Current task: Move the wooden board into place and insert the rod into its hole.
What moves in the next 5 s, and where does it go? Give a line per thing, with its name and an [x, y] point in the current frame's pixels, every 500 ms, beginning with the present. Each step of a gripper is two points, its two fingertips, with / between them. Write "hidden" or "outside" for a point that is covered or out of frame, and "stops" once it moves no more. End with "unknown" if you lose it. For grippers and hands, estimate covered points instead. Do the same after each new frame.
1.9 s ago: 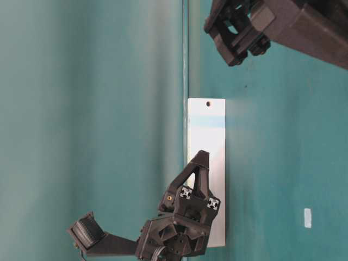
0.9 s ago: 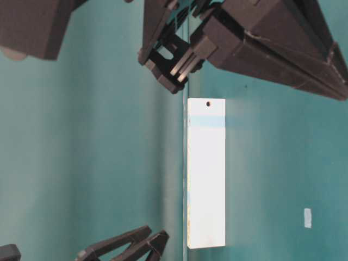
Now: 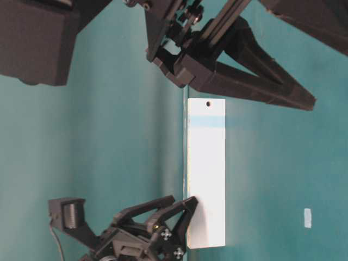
white wooden board with blue tape: [206, 173] [206, 173] [206, 173] [203, 169] [200, 151] [228, 137] [277, 132] [283, 131] [283, 134] stops
left gripper: [195, 200]/[172, 198] [217, 197]/[194, 200] [220, 195]/[201, 199] [217, 191]/[202, 196] [216, 182]/[197, 189] [246, 174]/[223, 182] [297, 170]/[269, 178] [303, 167]/[275, 176] [303, 171]/[274, 179] [280, 160]/[250, 157] [271, 185]/[243, 178]
right gripper: [314, 103]/[347, 73] [314, 103]/[347, 74] [315, 103]/[347, 74] [313, 102]/[347, 75] [313, 102]/[347, 75] [313, 102]/[347, 75] [314, 102]/[347, 75] [313, 102]/[347, 75] [313, 102]/[347, 75] [305, 116]/[347, 89] outside

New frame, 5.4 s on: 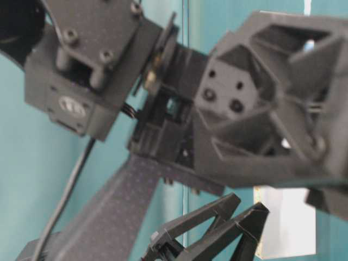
small wooden dowel rod: hidden hidden hidden hidden hidden hidden hidden [169, 120] [170, 79] [174, 51] [205, 51]
left gripper: [264, 207]/[237, 196] [269, 212]/[241, 202] [273, 217]/[245, 207] [275, 219]/[246, 209] [276, 222]/[247, 211] [277, 222]/[248, 211] [277, 222]/[248, 211] [277, 222]/[248, 211] [276, 222]/[248, 211] [276, 222]/[248, 211] [295, 200]/[264, 195]
right gripper: outside outside outside outside outside outside outside [165, 135]/[170, 139] [160, 95]/[166, 93] [160, 64]/[167, 60] [191, 63]/[199, 59]

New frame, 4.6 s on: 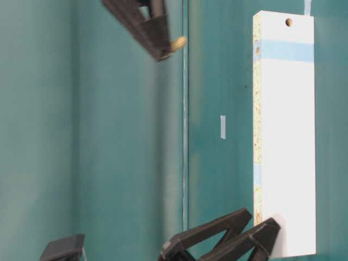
small wooden dowel rod: [175, 47] [214, 53] [238, 54] [238, 55] [246, 55] [248, 57] [250, 57] [248, 53] [250, 52] [254, 52] [256, 52]
left gripper: [277, 222]/[249, 212] [301, 193]/[268, 190] [305, 186]/[271, 186] [301, 186]/[275, 188] [301, 186]/[278, 189] stops
right gripper: [161, 58]/[168, 54] [200, 65]/[208, 61] [225, 67]/[234, 62] [224, 67]/[234, 62] [233, 68]/[243, 63] [233, 71]/[243, 66] [236, 70]/[246, 65] [232, 59]/[243, 55] [236, 57]/[247, 53] [243, 58]/[253, 54] [248, 59]/[258, 54]

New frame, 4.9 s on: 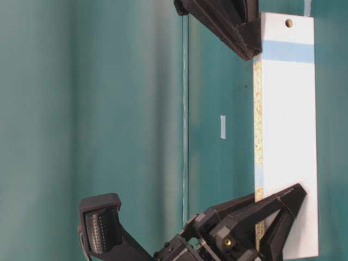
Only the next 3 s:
left gripper: [303, 187]/[279, 190] [303, 188]/[279, 191] [303, 188]/[279, 191] [314, 204]/[280, 200] [282, 224]/[252, 212] [268, 241]/[241, 225] [264, 254]/[238, 236]
right gripper: [248, 58]/[258, 54] [248, 60]/[259, 55] [241, 50]/[255, 41] [229, 43]/[243, 34] [218, 32]/[233, 22] outside outside

